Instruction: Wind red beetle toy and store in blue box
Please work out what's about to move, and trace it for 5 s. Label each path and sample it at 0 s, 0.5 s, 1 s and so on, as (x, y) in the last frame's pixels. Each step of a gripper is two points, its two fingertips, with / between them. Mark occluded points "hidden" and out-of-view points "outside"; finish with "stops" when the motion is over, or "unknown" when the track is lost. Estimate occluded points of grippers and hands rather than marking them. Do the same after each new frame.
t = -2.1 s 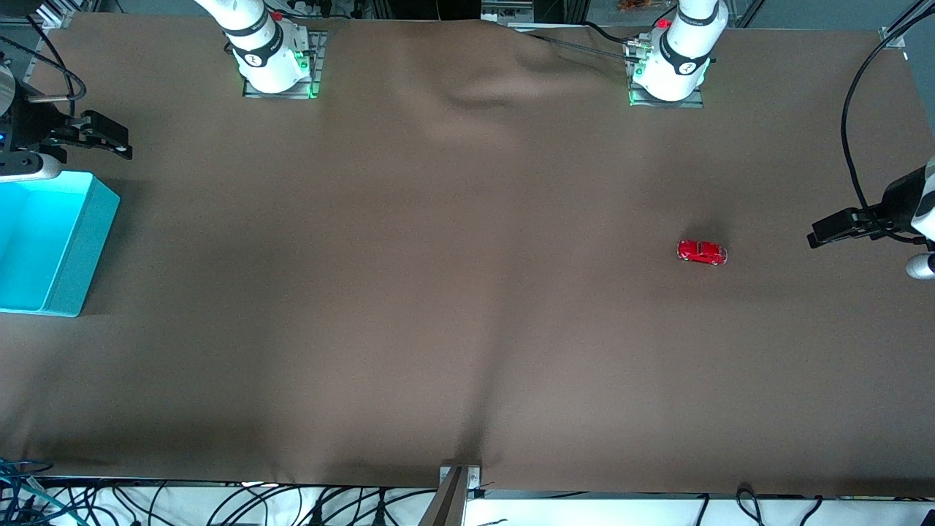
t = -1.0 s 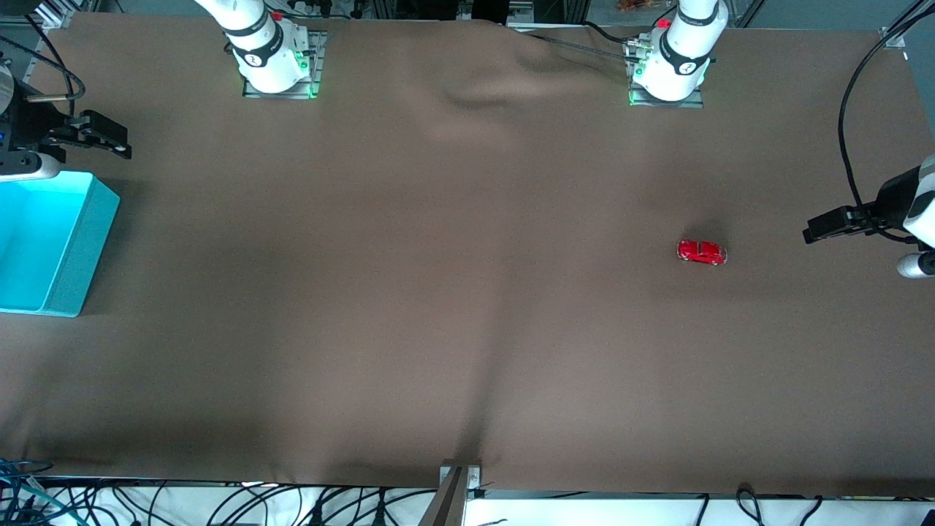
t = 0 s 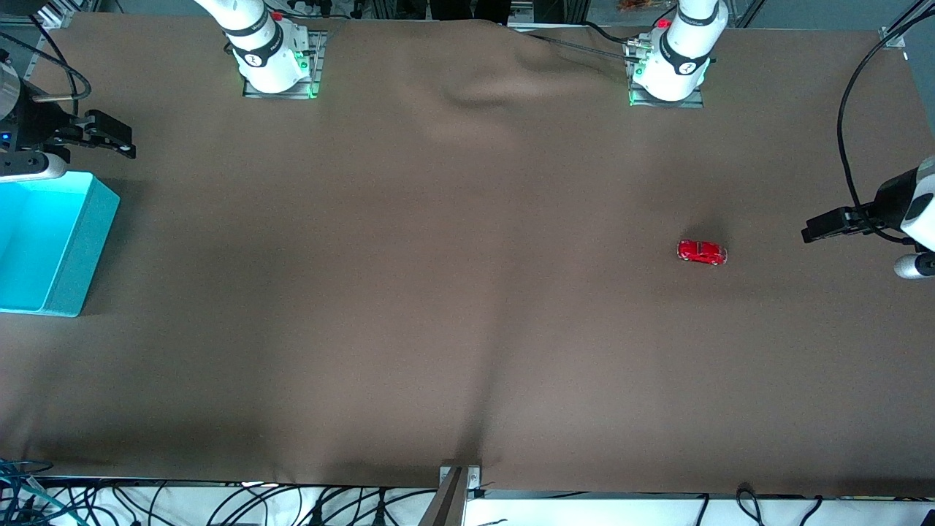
red beetle toy car: (703, 253) (703, 253) (703, 253) (703, 253) (703, 253) (703, 253) (703, 253) (703, 253) (702, 253) (694, 256) (668, 260)
robot's left gripper: (806, 236)/(860, 228) (799, 235)/(851, 228) (794, 238)/(842, 224) (767, 256)/(801, 224) (759, 266)/(773, 226) (735, 269)/(742, 231) (725, 268)/(727, 232) (714, 271)/(713, 235) (704, 273)/(703, 238) (702, 266)/(702, 248) (662, 272)/(662, 254)
robot's right gripper: (69, 154)/(129, 149) (70, 154)/(129, 150) (71, 156)/(130, 152) (71, 157)/(130, 152) (71, 157)/(130, 153) (73, 164)/(132, 160) (70, 164)/(130, 160) (69, 162)/(128, 161) (80, 166)/(137, 164) stops

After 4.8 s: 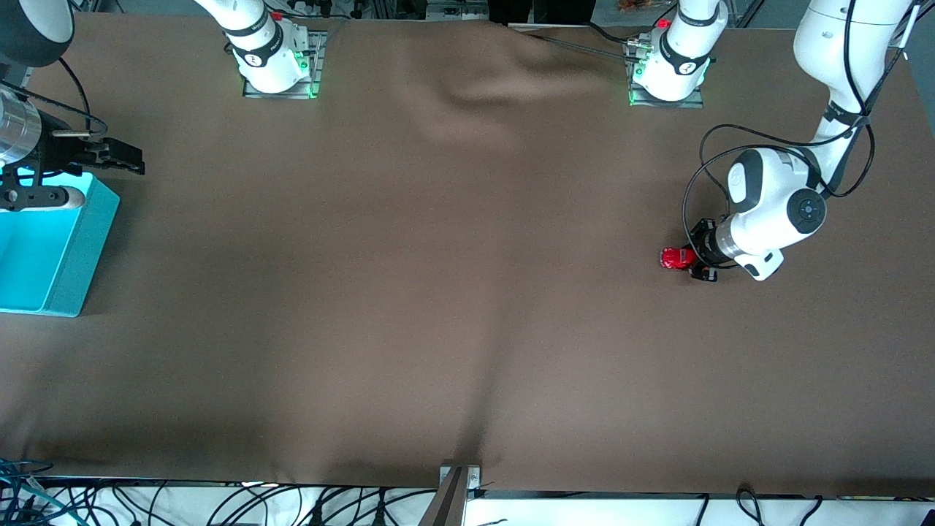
red beetle toy car: (684, 259) (643, 262) (633, 259) (640, 260) (660, 263) (679, 265) (694, 267) (698, 267) (666, 265) (557, 257) (353, 244)
robot's left gripper: (684, 269)/(684, 252) (644, 271)/(643, 253) (633, 268)/(632, 250) (641, 269)/(640, 251) (663, 273)/(662, 255) (681, 275)/(680, 258) (696, 277)/(695, 259) (698, 277)/(697, 259) (703, 282)/(701, 259) (707, 290)/(704, 261) (704, 296)/(706, 265)
robot's right gripper: (81, 166)/(138, 165) (82, 169)/(139, 167) (87, 174)/(144, 172) (89, 175)/(145, 173) (94, 175)/(149, 173) (94, 175)/(150, 173) (99, 177)/(154, 175) (109, 180)/(164, 176) (106, 188)/(161, 184) (100, 203)/(157, 200) (100, 205)/(157, 201)

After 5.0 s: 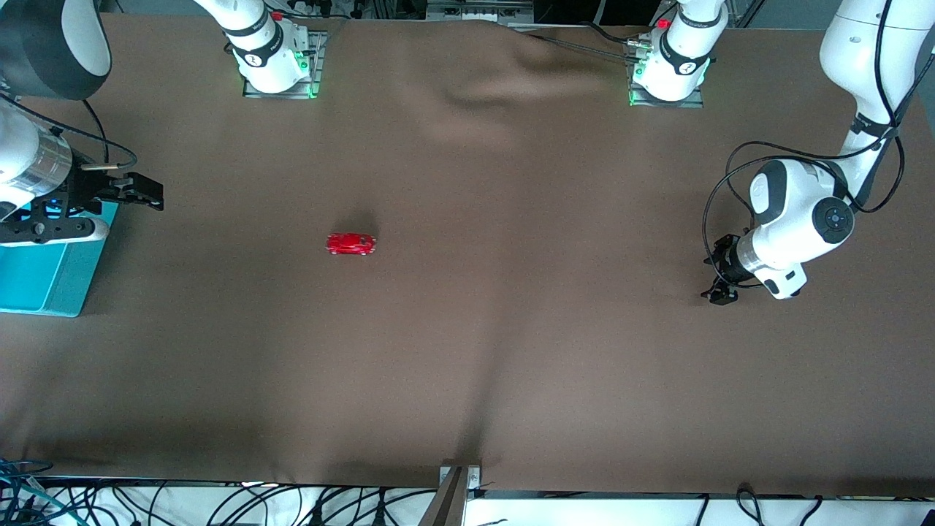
red beetle toy car: (351, 244) (190, 240) (155, 241) (134, 241) stops
robot's left gripper: (704, 295)/(706, 265) (704, 297)/(717, 262) (731, 308)/(754, 278) (778, 309)/(811, 284) (811, 289)/(856, 275) (830, 268)/(881, 259) (842, 242)/(897, 234) (843, 233)/(902, 226) (840, 226)/(900, 221) (833, 224)/(894, 221) (826, 215)/(892, 211)
robot's right gripper: (100, 205)/(157, 201) (101, 206)/(158, 202) (102, 206)/(158, 202) (110, 205)/(163, 209) (95, 203)/(147, 212) (94, 209)/(138, 232) (115, 219)/(148, 251) (123, 226)/(140, 264) (121, 226)/(130, 265) (127, 230)/(131, 268) (129, 220)/(129, 257)

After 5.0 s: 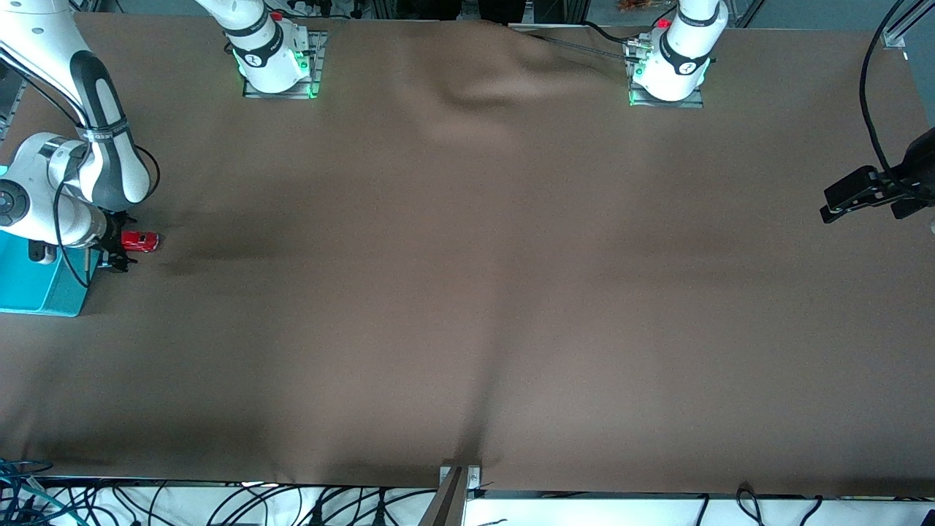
red beetle toy car: (134, 241) (134, 241) (134, 240) (137, 235) (153, 241) (167, 247) (160, 244) (147, 232) (126, 223) (87, 215) (12, 197)
robot's right gripper: (128, 220)/(129, 257) (121, 210)/(120, 246) (124, 209)/(122, 245) (126, 222)/(126, 241) (137, 229)/(137, 246) (160, 238)/(161, 255) (150, 234)/(154, 252) (137, 224)/(148, 241) (114, 220)/(131, 231) (78, 218)/(101, 224) outside/(8, 195)

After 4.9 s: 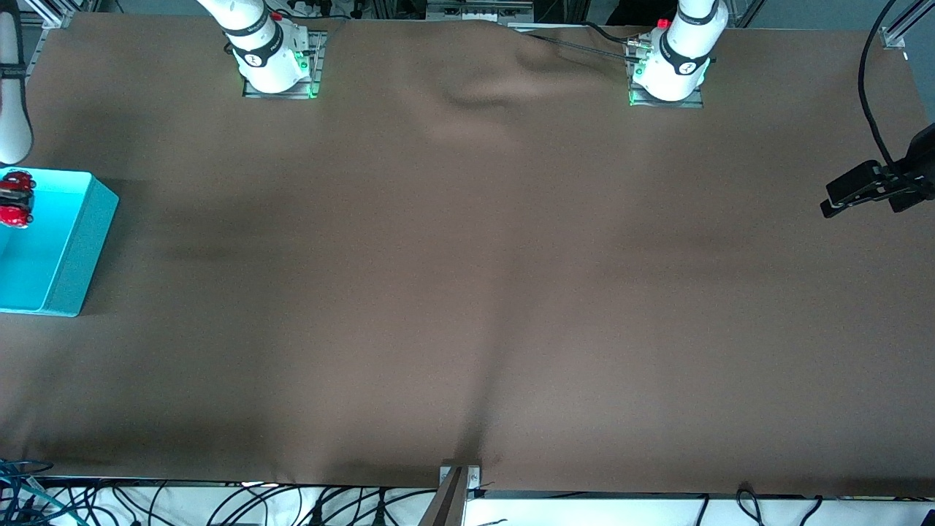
red beetle toy car: (15, 199) (0, 190) (0, 194) (15, 210) (29, 224) (32, 225) (41, 228) stops
robot's right gripper: outside/(24, 201) outside/(2, 193) outside/(1, 200) outside/(19, 217) (17, 224)/(37, 228) (21, 224)/(40, 228) (9, 225)/(46, 233) (0, 227)/(41, 238) outside/(34, 230) outside/(18, 221) outside/(3, 206)

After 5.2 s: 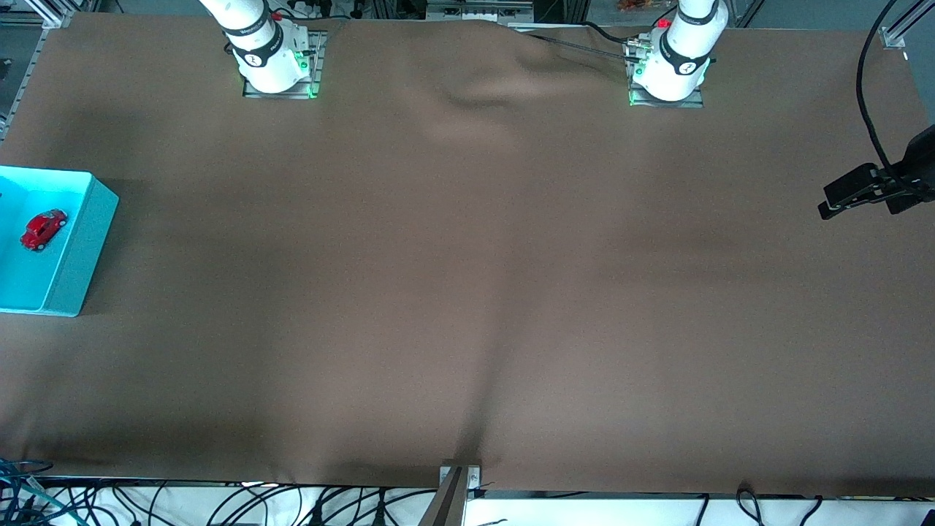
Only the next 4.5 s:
robot's right gripper: outside outside outside outside/(6, 122) outside/(46, 109) (47, 109)/(106, 113) (91, 111)/(149, 117) (91, 124)/(150, 128) (99, 132)/(157, 135) (99, 131)/(158, 135)

